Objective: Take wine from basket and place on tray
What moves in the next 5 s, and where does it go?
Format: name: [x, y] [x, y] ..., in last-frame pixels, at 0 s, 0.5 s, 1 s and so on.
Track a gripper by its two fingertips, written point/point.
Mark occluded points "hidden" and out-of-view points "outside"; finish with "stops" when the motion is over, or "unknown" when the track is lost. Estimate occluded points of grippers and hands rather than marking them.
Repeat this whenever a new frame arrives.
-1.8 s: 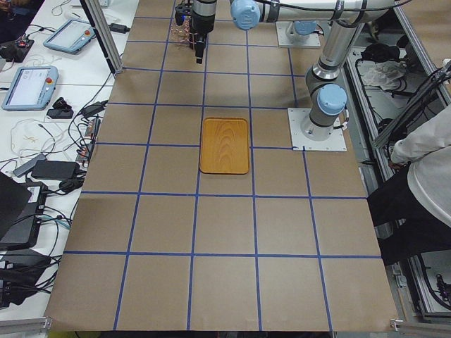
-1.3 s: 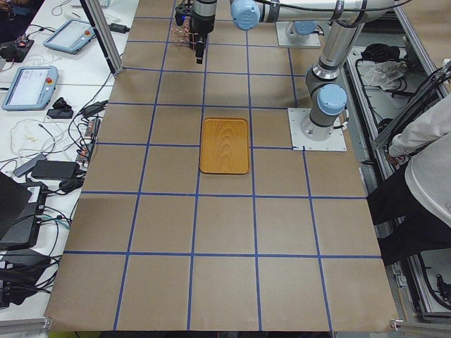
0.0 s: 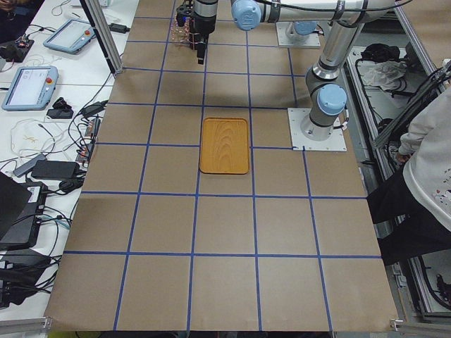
dark wine bottle: hidden hidden hidden hidden hidden hidden [233, 21] [226, 36] [218, 51] [219, 61] [221, 66]
robot's right gripper: outside [200, 2]/outside outside outside outside outside outside [226, 19]/[227, 15] [220, 33]/[222, 29] [220, 42]/[223, 39] [224, 46]/[226, 43]

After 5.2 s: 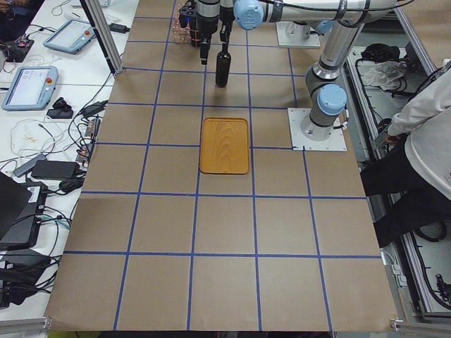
robot's left gripper: [204, 64]/[207, 50] [205, 64]/[207, 50] [205, 64]/[207, 50] [205, 64]/[207, 50] [204, 64]/[207, 50] [205, 64]/[207, 50] [205, 64]/[208, 50] [206, 64]/[209, 50] [216, 55]/[216, 42] [228, 46]/[227, 33] [224, 51]/[223, 39]
robot's right gripper: [225, 48]/[227, 44] [226, 50]/[228, 46] [226, 50]/[228, 46] [221, 44]/[226, 34] [214, 19]/[220, 8] outside outside outside stops

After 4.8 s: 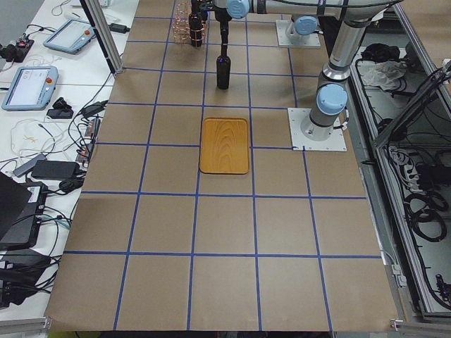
dark wine bottle: [223, 69] [223, 69] [223, 69] [223, 69] [223, 69] [225, 68] [227, 67] [233, 78] [239, 94] [233, 121] [230, 125]
robot's left gripper: [225, 49]/[225, 36] [222, 55]/[222, 43] [222, 55]/[222, 47] [224, 55]/[223, 48] [227, 55]/[227, 48] [226, 52]/[226, 48] [230, 48]/[229, 44] [239, 56]/[239, 52] [242, 80]/[243, 74] [238, 109]/[239, 103] [233, 115]/[234, 109]

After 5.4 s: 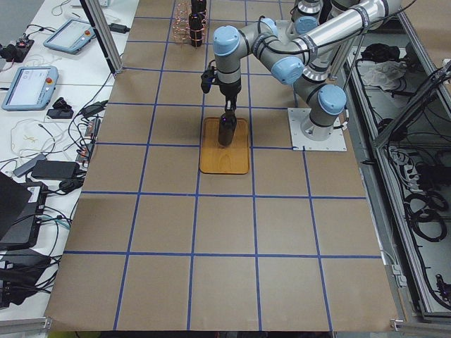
robot's left gripper: [232, 116]/[233, 110] [232, 116]/[233, 107] [223, 106]/[225, 89] [207, 80]/[208, 65] [203, 70]/[203, 54] [205, 64]/[207, 50] [206, 58]/[207, 43] stops

